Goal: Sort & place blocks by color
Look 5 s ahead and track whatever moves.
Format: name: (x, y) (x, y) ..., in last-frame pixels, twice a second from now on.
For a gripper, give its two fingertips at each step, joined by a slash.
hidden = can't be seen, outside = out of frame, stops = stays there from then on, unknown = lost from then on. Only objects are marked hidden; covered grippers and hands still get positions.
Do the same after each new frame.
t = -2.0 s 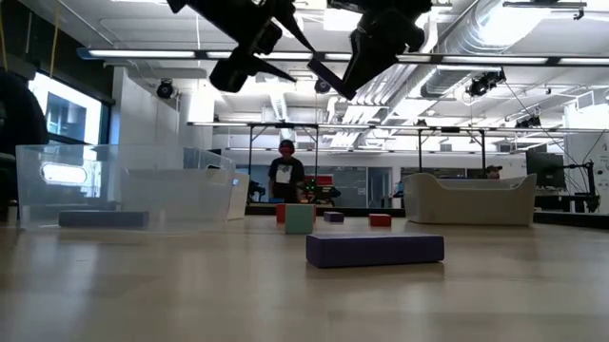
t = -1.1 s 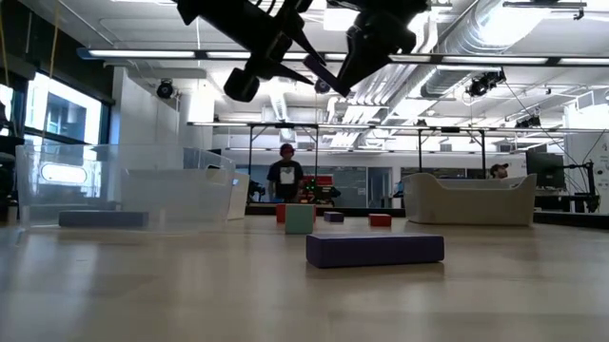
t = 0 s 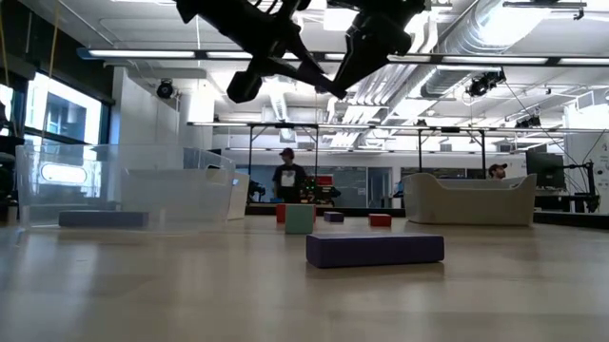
purple rectangular block: (324, 78) (302, 100) (279, 122) (227, 129) (219, 115) (194, 96) (159, 92) (134, 116) (132, 158) (129, 192) (125, 200)
robot's left gripper: (317, 83)/(320, 77) (304, 100)/(307, 96) (274, 126)/(277, 123) (224, 132)/(226, 131) (213, 118)/(215, 117) (182, 97)/(183, 95) (154, 86)/(154, 83) (121, 116)/(119, 113) (133, 159)/(131, 156) (123, 193)/(121, 191) (121, 198)/(120, 193)
robot's right gripper: (336, 92)/(334, 89) (341, 94)/(344, 90) (341, 101)/(351, 101) (346, 109)/(357, 108) (354, 116)/(366, 116) (349, 122)/(356, 123) (343, 116)/(347, 119) (342, 116)/(347, 119) (342, 116)/(347, 119) (336, 112)/(342, 117) (331, 109)/(337, 114)

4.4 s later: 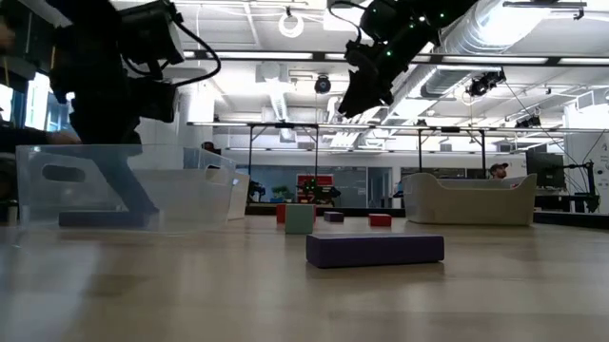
purple rectangular block: (130, 191) (126, 198) (121, 206) (116, 213) stops
robot's left gripper: (120, 190)/(119, 188) (121, 198)/(120, 193) (128, 192)/(126, 185) (180, 133)/(177, 122) (233, 91)/(236, 82) (249, 83)/(254, 75) (247, 86)/(252, 78) (246, 87)/(251, 80) stops
robot's right gripper: (338, 113)/(344, 118) (332, 110)/(338, 115) (333, 110)/(339, 116) (333, 110)/(338, 115) (324, 102)/(328, 106) (319, 97)/(325, 102) (308, 130)/(312, 136) (304, 179)/(307, 183) (304, 205)/(308, 206) (301, 217)/(305, 217) (303, 214)/(305, 214)

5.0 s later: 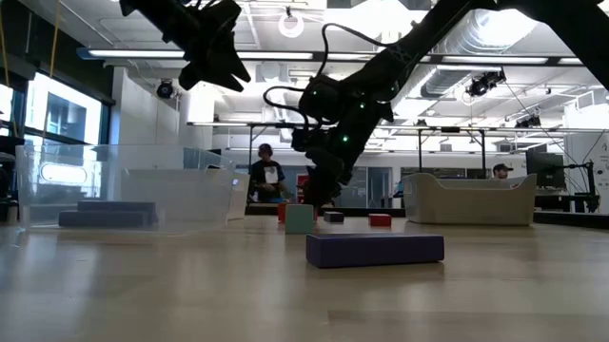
red rectangular block: (297, 213) (286, 172) (275, 130) (268, 95) (264, 74) (257, 63) (250, 56) (246, 54) (247, 61) (224, 102) (205, 136)
robot's left gripper: (243, 90)/(249, 82) (243, 90)/(251, 80) (242, 91)/(250, 80) (233, 100)/(245, 85) (239, 80)/(249, 58) (242, 72)/(251, 49) (241, 68)/(250, 44) (244, 62)/(249, 45) (246, 66)/(250, 52) (220, 110)/(227, 102) (195, 135)/(204, 131)
robot's right gripper: (303, 214)/(305, 214) (290, 169)/(293, 170) (275, 125)/(278, 127) (276, 97)/(279, 97) (270, 73)/(273, 74) (267, 66)/(269, 68) (254, 55)/(258, 57) (253, 55)/(256, 56) (256, 58)/(262, 59) (276, 73)/(284, 71) (287, 88)/(294, 85)

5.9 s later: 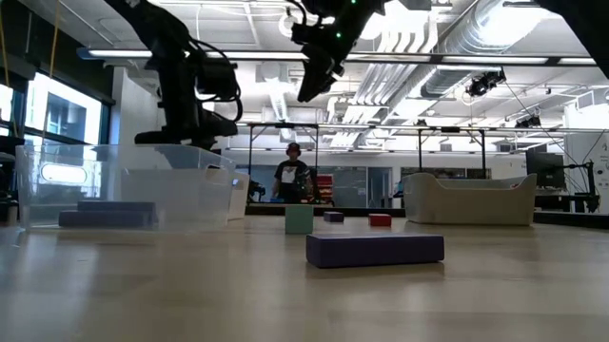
green block: (299, 219) (299, 219) (299, 219) (299, 219) (299, 219) (299, 219) (299, 219) (299, 219) (300, 219) (298, 201) (297, 177)
robot's left gripper: (187, 182)/(198, 182) (186, 184)/(197, 183) (184, 184)/(195, 184) (183, 183)/(197, 181) (190, 146)/(203, 142) (196, 101)/(205, 92) (194, 79)/(201, 67) stops
robot's right gripper: (299, 102)/(304, 102) (303, 105)/(308, 105) (299, 102)/(308, 107) (300, 99)/(314, 108) (293, 85)/(315, 98) (292, 81)/(319, 94) (286, 117)/(317, 127) (279, 163)/(312, 170) (284, 213)/(319, 214) (295, 226)/(312, 226) (287, 198)/(301, 197)

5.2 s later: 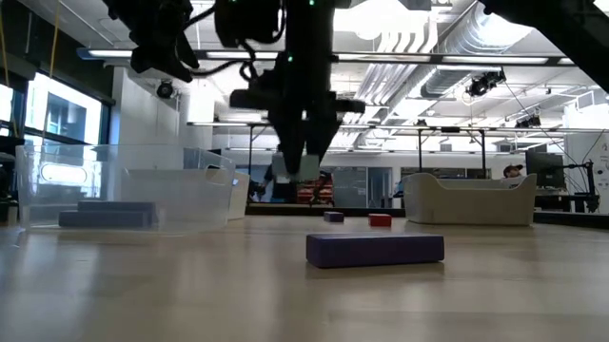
green block: (296, 168) (316, 148) (340, 149) (379, 161) (426, 172) (457, 188) hidden hidden hidden hidden hidden
robot's left gripper: (191, 81)/(197, 69) (191, 81)/(197, 69) (191, 81)/(197, 69) (191, 81)/(197, 69) (191, 81)/(199, 69) (190, 82)/(199, 69) (190, 82)/(199, 69) (190, 83)/(199, 69) (196, 81)/(208, 65) (224, 66)/(233, 44) (242, 60)/(248, 33)
robot's right gripper: (296, 173)/(308, 172) (323, 145)/(331, 140) (343, 158)/(349, 152) (399, 154)/(404, 148) (438, 165)/(446, 162) (449, 194)/(458, 192) (450, 198)/(462, 197) (452, 193)/(467, 192) (440, 166)/(456, 167) (427, 137)/(445, 142) (418, 130)/(438, 137)

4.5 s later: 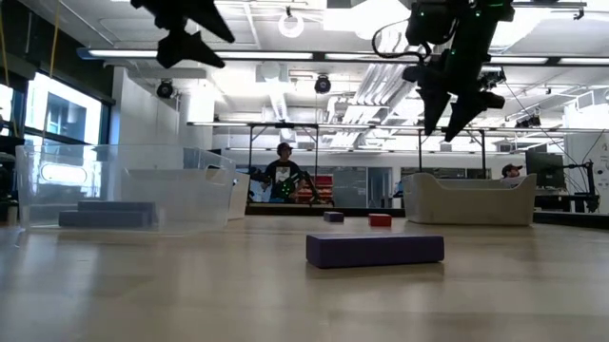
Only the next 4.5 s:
robot's left gripper: (224, 66)/(233, 44) (242, 60)/(248, 33) (269, 38)/(276, 6) (282, 54)/(295, 26) (276, 89)/(295, 67) (295, 133)/(318, 112) (319, 160)/(346, 141) (338, 171)/(369, 151) (349, 215)/(384, 202) (340, 247)/(372, 252)
robot's right gripper: (427, 137)/(445, 142) (418, 130)/(438, 137) (413, 124)/(433, 132) (414, 124)/(434, 132) stops

